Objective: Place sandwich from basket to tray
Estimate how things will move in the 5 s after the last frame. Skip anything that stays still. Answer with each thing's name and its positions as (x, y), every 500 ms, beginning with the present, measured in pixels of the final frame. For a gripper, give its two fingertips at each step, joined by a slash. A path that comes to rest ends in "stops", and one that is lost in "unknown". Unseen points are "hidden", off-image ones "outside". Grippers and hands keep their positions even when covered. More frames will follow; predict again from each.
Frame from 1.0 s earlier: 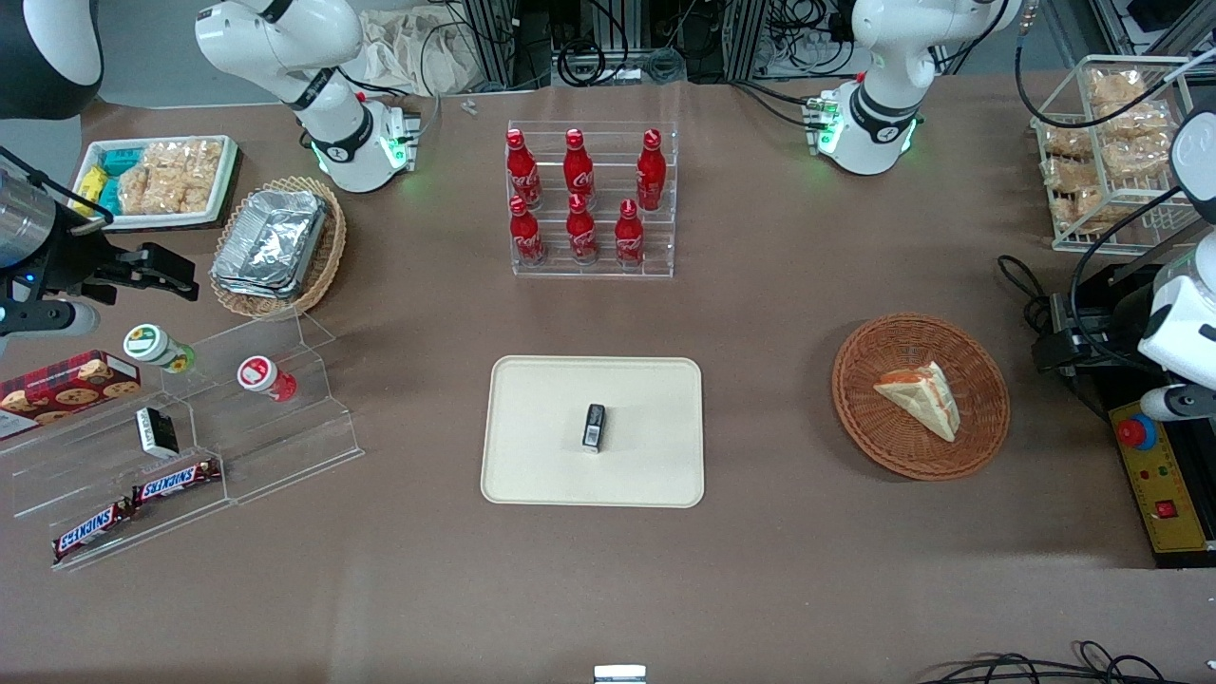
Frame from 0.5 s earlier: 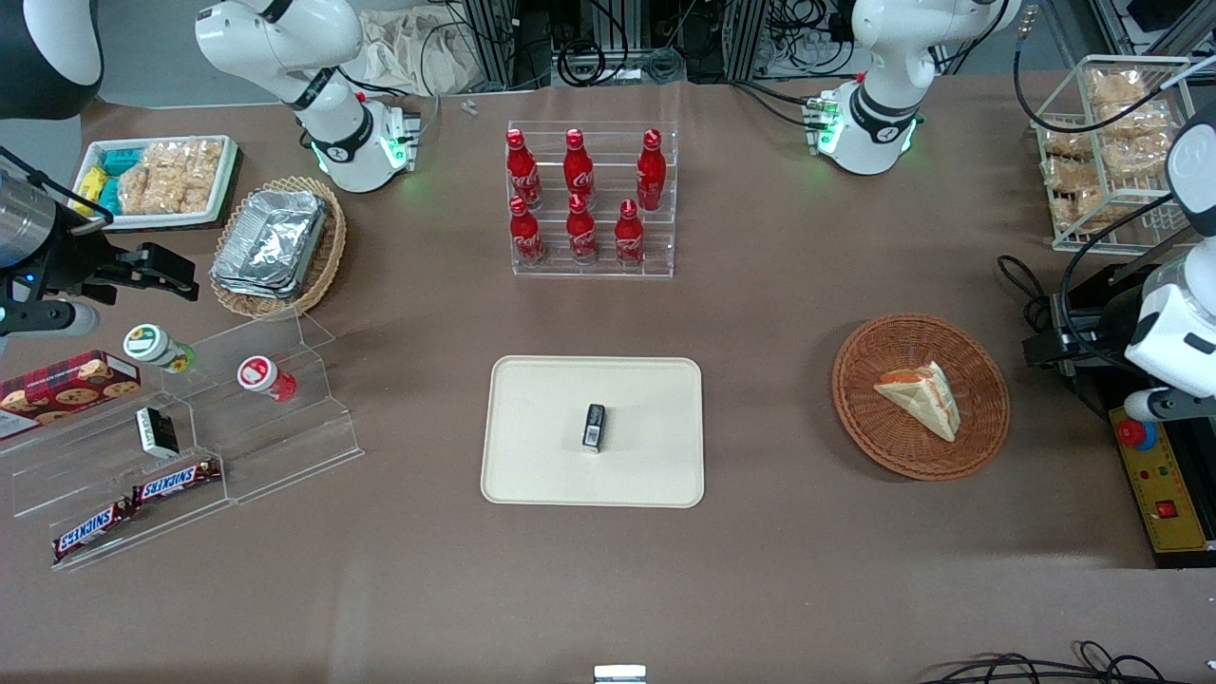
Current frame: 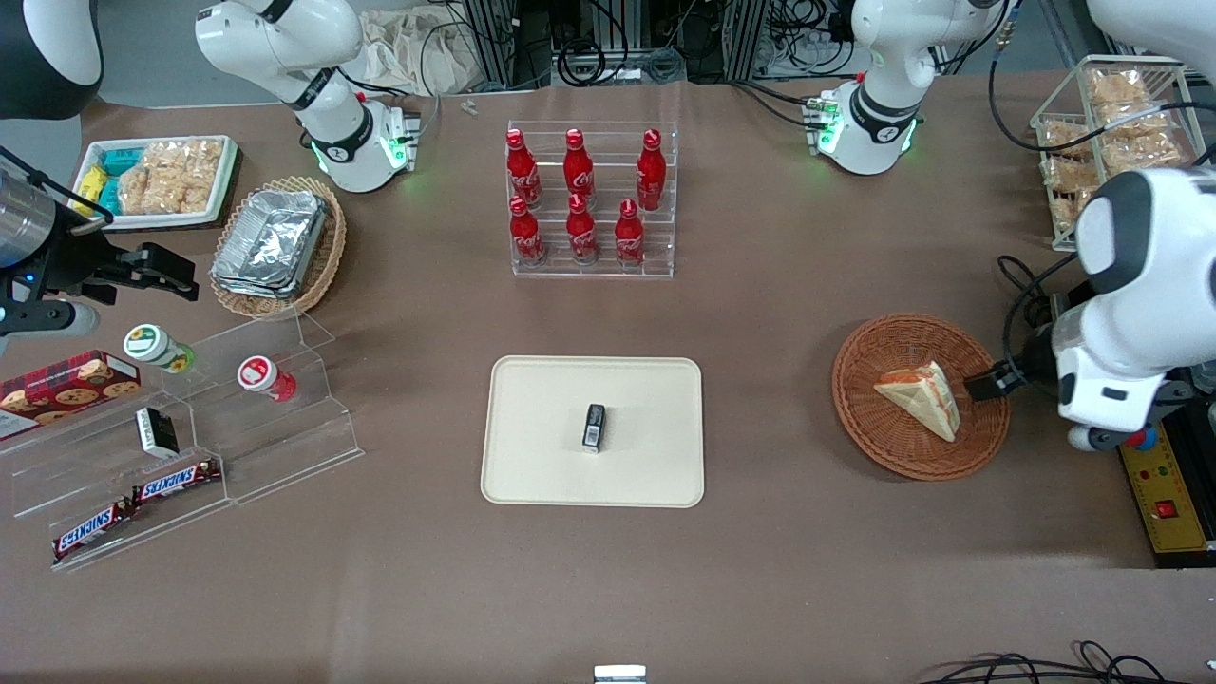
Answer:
triangular sandwich: (921, 397) (921, 397) (921, 397) (921, 398) (921, 400) (933, 405) (969, 403) (943, 401) (816, 396) hidden hidden
gripper: (978, 396)/(1031, 364) (934, 415)/(975, 377) (920, 416)/(958, 380) (917, 419)/(950, 384) (920, 413)/(936, 396) (933, 416)/(943, 404) (976, 412)/(986, 404) (944, 408)/(957, 403) (819, 417)/(833, 416) (704, 448)/(716, 450) (666, 445)/(677, 447)

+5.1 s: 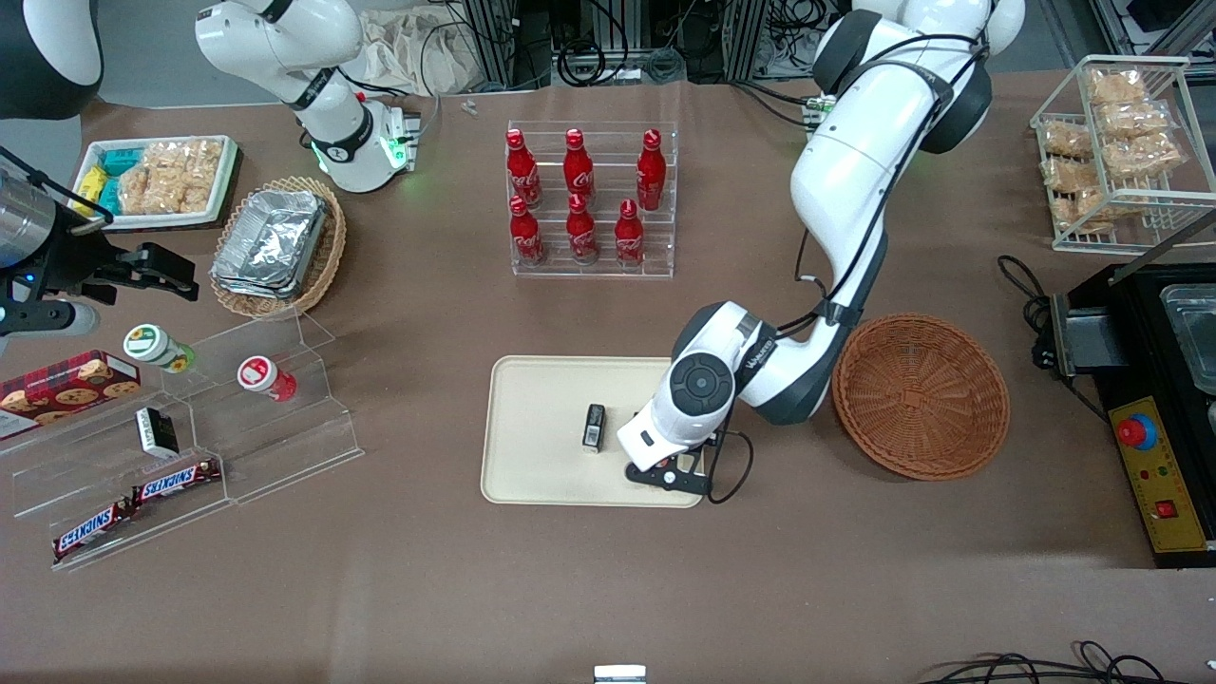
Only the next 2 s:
gripper: (663, 445)/(674, 447) (644, 451)/(686, 458) (691, 454)/(751, 460) (830, 401)/(898, 403) (947, 351)/(1018, 342)

